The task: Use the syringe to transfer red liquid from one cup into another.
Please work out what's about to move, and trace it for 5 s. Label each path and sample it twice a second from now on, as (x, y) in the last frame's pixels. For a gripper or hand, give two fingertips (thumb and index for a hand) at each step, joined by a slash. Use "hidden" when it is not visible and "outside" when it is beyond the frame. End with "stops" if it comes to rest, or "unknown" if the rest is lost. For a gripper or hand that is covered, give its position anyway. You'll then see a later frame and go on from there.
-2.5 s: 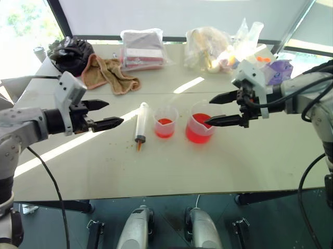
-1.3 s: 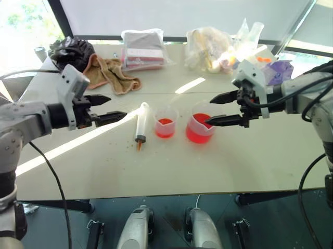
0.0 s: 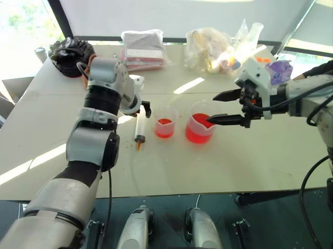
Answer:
clear plastic syringe with orange tip: (142, 125) (142, 125) (136, 122) (121, 83) (192, 22) (231, 71) (221, 90) (217, 98) (215, 102) stops
left gripper: (149, 117)/(131, 115) (149, 122)/(132, 120) (142, 119)/(132, 118) (126, 71)/(114, 72) (204, 0)/(186, 0) (251, 64)/(232, 54) (239, 85)/(223, 74) (234, 93)/(219, 82) (231, 96)/(216, 86) (230, 97)/(215, 87) (229, 98)/(214, 88)
right gripper: (205, 120)/(212, 99) (206, 119)/(213, 99) (206, 119)/(213, 98) (207, 115)/(215, 95) (214, 97)/(226, 78) (243, 75)/(257, 57) (232, 72)/(249, 57) (225, 76)/(243, 64) (223, 81)/(240, 71) (221, 80)/(234, 73) (220, 79)/(228, 75)
human hand: outside outside outside outside outside (321, 95)/(311, 95) (324, 99)/(315, 100) outside outside outside outside

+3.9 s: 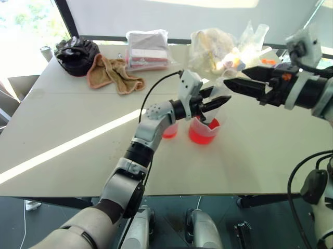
clear plastic syringe with orange tip: (215, 102) (215, 102) (214, 102) (213, 103) (214, 101) (214, 100) (214, 99) (214, 97) (216, 91) (213, 61) (188, 42)
left gripper: (232, 96)/(216, 86) (230, 97)/(215, 87) (229, 97)/(214, 87) (227, 98)/(213, 88) (227, 98)/(212, 89) (226, 98)/(212, 89) (226, 99)/(211, 89) (225, 100)/(211, 90) (227, 94)/(212, 85) (228, 59)/(209, 52) (203, 38)/(182, 31)
right gripper: (223, 81)/(241, 71) (222, 80)/(235, 73) (220, 79)/(229, 74) (219, 78)/(224, 75) (219, 75)/(224, 72) (220, 72)/(225, 69) (221, 68)/(225, 65) (223, 65)/(228, 63) (234, 61)/(248, 55) (244, 51)/(259, 47) (223, 67)/(235, 63)

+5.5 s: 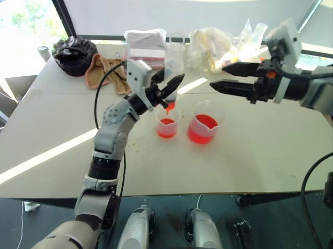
clear plastic syringe with orange tip: (173, 75) (175, 83) (175, 85) (173, 88) (174, 91) (172, 95) (169, 93) (162, 76) (149, 93) (135, 120) (141, 131)
left gripper: (185, 74)/(168, 67) (186, 82)/(170, 75) (186, 85)/(170, 78) (184, 87)/(168, 80) (187, 88)/(171, 80) (185, 89)/(168, 81) (182, 86)/(166, 78) (174, 64)/(155, 59) (159, 81)/(143, 77) (144, 110)/(131, 105) (150, 119)/(137, 112)
right gripper: (209, 85)/(221, 69) (187, 59)/(200, 49) (177, 54)/(188, 48) (175, 59)/(181, 55) (176, 63)/(182, 59) (174, 69)/(180, 66) (169, 78)/(179, 69) (201, 86)/(210, 76) (209, 105)/(217, 92) (209, 126)/(215, 110) (211, 131)/(217, 114)
human hand: outside outside outside outside outside outside outside outside outside (305, 77)/(301, 80) (298, 76)/(294, 79)

